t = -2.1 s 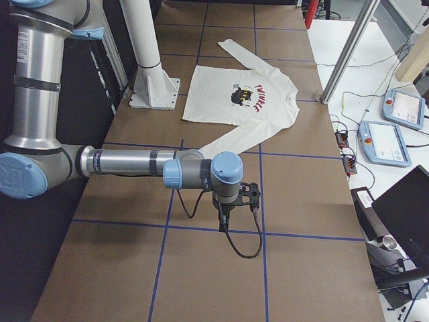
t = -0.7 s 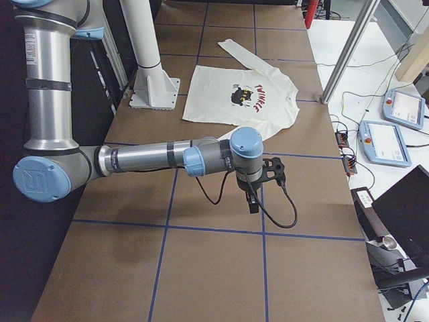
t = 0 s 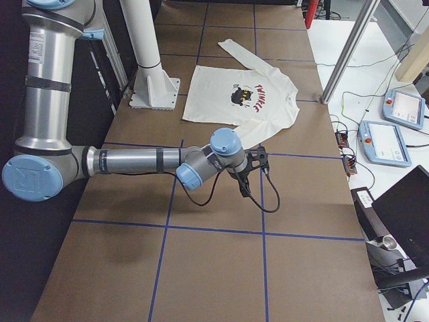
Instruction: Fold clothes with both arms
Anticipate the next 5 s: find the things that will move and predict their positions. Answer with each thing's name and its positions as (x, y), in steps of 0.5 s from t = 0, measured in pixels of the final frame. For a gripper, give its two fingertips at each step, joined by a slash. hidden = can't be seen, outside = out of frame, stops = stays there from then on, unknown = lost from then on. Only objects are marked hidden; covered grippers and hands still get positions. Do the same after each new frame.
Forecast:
robot's right gripper: (243, 171)/(247, 192) (224, 163)/(223, 180) (211, 161)/(209, 174) (205, 163)/(203, 173) (200, 163)/(198, 172) (199, 165)/(197, 174) (199, 167)/(197, 173) (201, 165)/(201, 165) (222, 142)/(222, 142) (255, 100)/(255, 101) (275, 67)/(275, 67)

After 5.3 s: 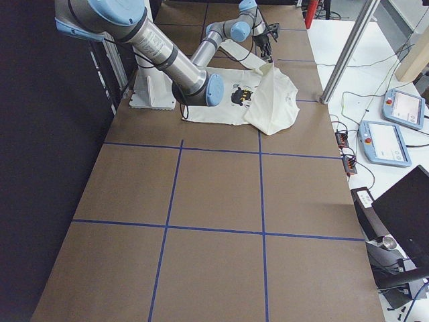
robot's left gripper: outside outside outside outside (257, 8)/(248, 12) (245, 28)/(237, 33) (234, 35)/(225, 41) (227, 39)/(218, 44) (225, 41)/(218, 46) (226, 42)/(225, 43) (235, 39)/(235, 39)
robot's right gripper: (271, 62)/(271, 63) (264, 56)/(264, 56) (267, 47)/(264, 54) (278, 44)/(274, 54) (285, 65)/(284, 76) (272, 102)/(276, 115) (243, 130)/(249, 146) (228, 144)/(235, 161) (226, 145)/(233, 163) stops

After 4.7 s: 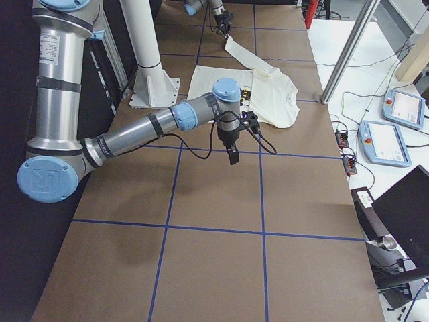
robot's left gripper: (228, 41)/(228, 41) (246, 39)/(246, 39) (267, 39)/(267, 39) (281, 55)/(281, 55) (260, 89)/(260, 89) (258, 95)/(254, 100) (261, 88)/(254, 96) (275, 62)/(267, 70) (288, 38)/(279, 46) (290, 25)/(280, 32) (288, 24)/(279, 32)
robot's right gripper: (226, 146)/(233, 163) (228, 147)/(234, 165) (230, 149)/(236, 166) (230, 149)/(236, 167) (230, 149)/(236, 167) (232, 149)/(237, 167) (244, 141)/(251, 159) (259, 117)/(264, 133) (265, 98)/(268, 111) (269, 91)/(269, 100) (264, 93)/(263, 98)

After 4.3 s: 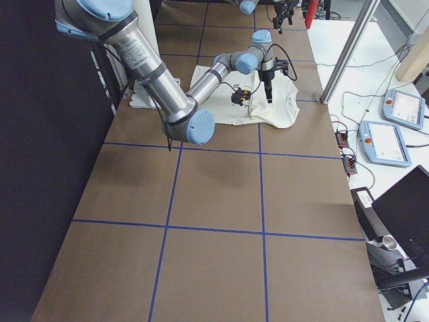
robot's left gripper: (290, 27)/(281, 35) (289, 24)/(279, 31) (288, 24)/(279, 32) (288, 25)/(279, 32) (288, 25)/(279, 32) (287, 24)/(279, 32) (281, 26)/(273, 33) (258, 37)/(253, 43) (231, 49)/(228, 54) (208, 63)/(208, 67) (201, 66)/(201, 68)
robot's right gripper: (269, 93)/(270, 103) (266, 91)/(265, 97) (262, 98)/(262, 103) (264, 107)/(264, 108) (269, 114)/(270, 114) (273, 116)/(273, 117) (269, 100)/(272, 108) (242, 95)/(241, 107) (207, 94)/(202, 106) (192, 100)/(186, 113) (190, 102)/(184, 116)

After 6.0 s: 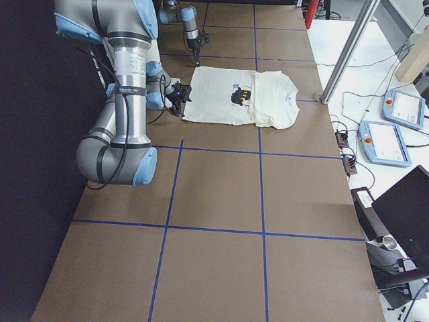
robot's left gripper: (199, 65)/(199, 68) (199, 66)/(199, 68) (198, 67)/(198, 68) (198, 67)/(198, 67) (198, 66)/(198, 66) (198, 66)/(198, 66) (198, 66)/(198, 66) (198, 66)/(198, 66) (198, 66)/(198, 66) (198, 66)/(198, 66) (193, 55)/(192, 55)
robot's right gripper: (190, 102)/(184, 116) (190, 102)/(184, 116) (190, 103)/(184, 116) (190, 103)/(184, 117) (189, 112)/(185, 120) (189, 114)/(185, 122) (188, 117)/(185, 122) (187, 118)/(185, 121) (186, 118)/(184, 122) (185, 119)/(185, 119) (188, 106)/(188, 106)

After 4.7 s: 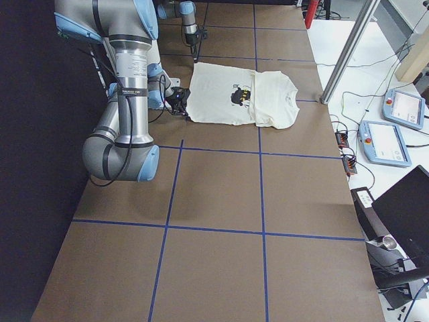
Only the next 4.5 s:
robot's left gripper: (196, 63)/(196, 63) (190, 43)/(190, 43) (192, 34)/(192, 34) (219, 39)/(219, 39) (245, 43)/(245, 43) (258, 57)/(258, 57) (257, 64)/(257, 64) (255, 66)/(255, 66) (255, 63)/(254, 64) (246, 54)/(242, 60)
robot's right gripper: (187, 115)/(187, 115) (184, 94)/(184, 94) (185, 85)/(185, 86) (213, 87)/(213, 87) (244, 97)/(243, 98) (260, 110)/(260, 110) (263, 117)/(263, 117) (263, 119)/(263, 119) (267, 115)/(266, 119) (267, 111)/(265, 122)

